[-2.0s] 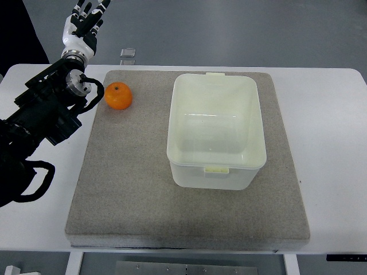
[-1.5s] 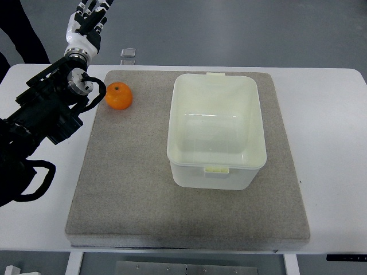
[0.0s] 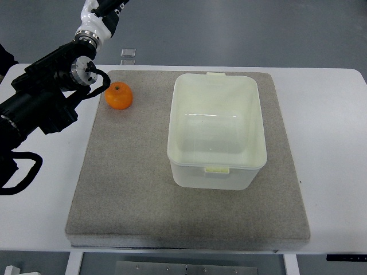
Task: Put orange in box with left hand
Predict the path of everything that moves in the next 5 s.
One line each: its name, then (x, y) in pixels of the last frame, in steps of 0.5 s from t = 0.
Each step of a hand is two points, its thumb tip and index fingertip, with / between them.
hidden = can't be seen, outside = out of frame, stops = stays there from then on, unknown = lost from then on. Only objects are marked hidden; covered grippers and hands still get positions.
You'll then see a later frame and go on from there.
left robot hand: outside outside (128, 63)/(132, 18) (114, 95)/(126, 51) (116, 112)/(130, 72) (114, 110)/(132, 72) (112, 108)/(133, 72) (115, 113)/(136, 79) (118, 119)/(138, 85) (117, 113)/(135, 84) (120, 114)/(136, 91)

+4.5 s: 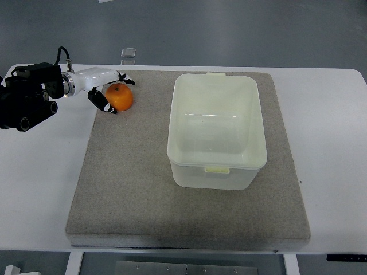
orange: (119, 97) (119, 97) (118, 95) (124, 80) (134, 55) (144, 31) (155, 13) (187, 27) (200, 43) (212, 59) (211, 78)
left robot hand: (117, 113)/(135, 84) (120, 114)/(136, 91) (121, 112)/(134, 90) (129, 94)/(138, 72) (142, 66)/(146, 43) (155, 37)/(154, 15) (165, 16)/(163, 0) (196, 33)/(200, 8) (205, 53)/(216, 28) (215, 73)/(232, 48) (212, 93)/(233, 69)

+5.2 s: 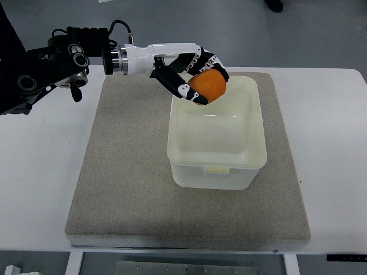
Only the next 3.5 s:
orange: (207, 87) (208, 91) (194, 170) stops
left robot hand: (207, 103)/(228, 78) (209, 94)/(234, 59) (207, 50)/(225, 6) outside (132, 0)/(119, 0) (120, 1)/(101, 0) (95, 6)/(81, 0) (98, 3)/(83, 0)

